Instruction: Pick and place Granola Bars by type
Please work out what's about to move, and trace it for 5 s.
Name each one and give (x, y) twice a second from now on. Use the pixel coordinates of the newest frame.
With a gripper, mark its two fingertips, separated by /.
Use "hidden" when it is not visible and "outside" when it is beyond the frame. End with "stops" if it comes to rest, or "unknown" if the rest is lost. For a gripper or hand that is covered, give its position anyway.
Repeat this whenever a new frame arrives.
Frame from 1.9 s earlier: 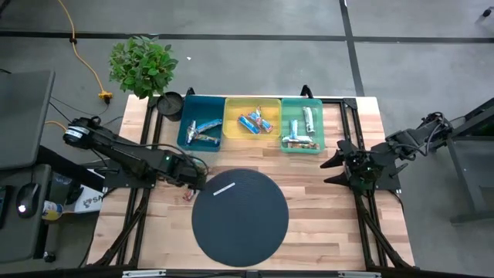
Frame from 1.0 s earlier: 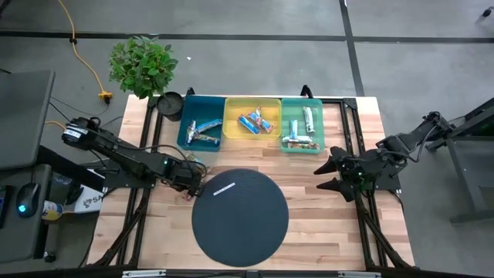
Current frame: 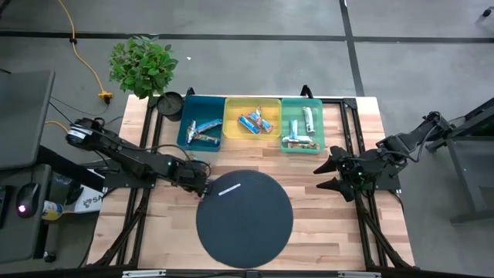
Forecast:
blue and orange granola bar: (203, 185) (232, 159) (257, 119) (259, 114) (245, 114) stops
robot's left gripper: (202, 190)/(205, 190) (230, 169)/(232, 170) (257, 123)/(259, 123) (249, 115)/(252, 115) (244, 113)/(252, 115) (241, 109)/(254, 113) (219, 122)/(232, 130) (197, 145)/(210, 152) (192, 160)/(198, 172) (202, 151)/(200, 164) (199, 155)/(194, 167)

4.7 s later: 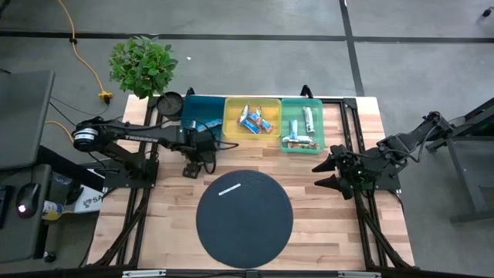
teal and brown granola bar: (198, 161) (198, 161) (198, 161) (201, 162) (213, 164) (246, 147) (291, 135) (300, 123) (299, 111) (300, 124) (301, 124)
robot's left gripper: (205, 153)/(201, 166) (198, 156)/(194, 168) (200, 159)/(197, 171) (204, 162)/(203, 169) (212, 166)/(212, 169) (248, 150)/(248, 153) (293, 136)/(294, 139) (308, 121)/(309, 123) (298, 110)/(301, 111) (298, 117)/(302, 120) (301, 119)/(305, 122)
robot's right gripper: (313, 183)/(312, 172) (313, 183)/(312, 172) (313, 183)/(312, 172) (313, 183)/(312, 172) (313, 183)/(312, 172) (313, 182)/(312, 170) (311, 175)/(311, 164) (311, 176)/(311, 164) (310, 172)/(311, 161) stops

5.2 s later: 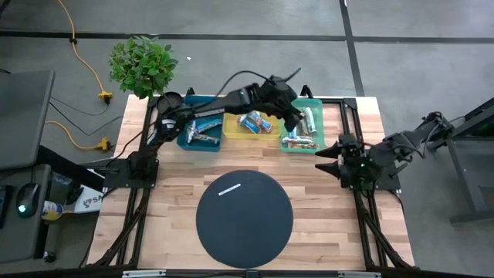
robot's left gripper: (301, 113)/(304, 118) (282, 124)/(283, 131) (230, 149)/(230, 156) (196, 155)/(196, 156) (201, 157)/(201, 157) (206, 151)/(206, 151) stops
robot's right gripper: (314, 166)/(315, 155) (323, 151)/(324, 141) (328, 145)/(328, 142) (334, 137)/(334, 137) (348, 125)/(348, 125) (335, 132)/(335, 132) (327, 139)/(327, 139) (321, 138)/(321, 138) (310, 160)/(310, 160) stops

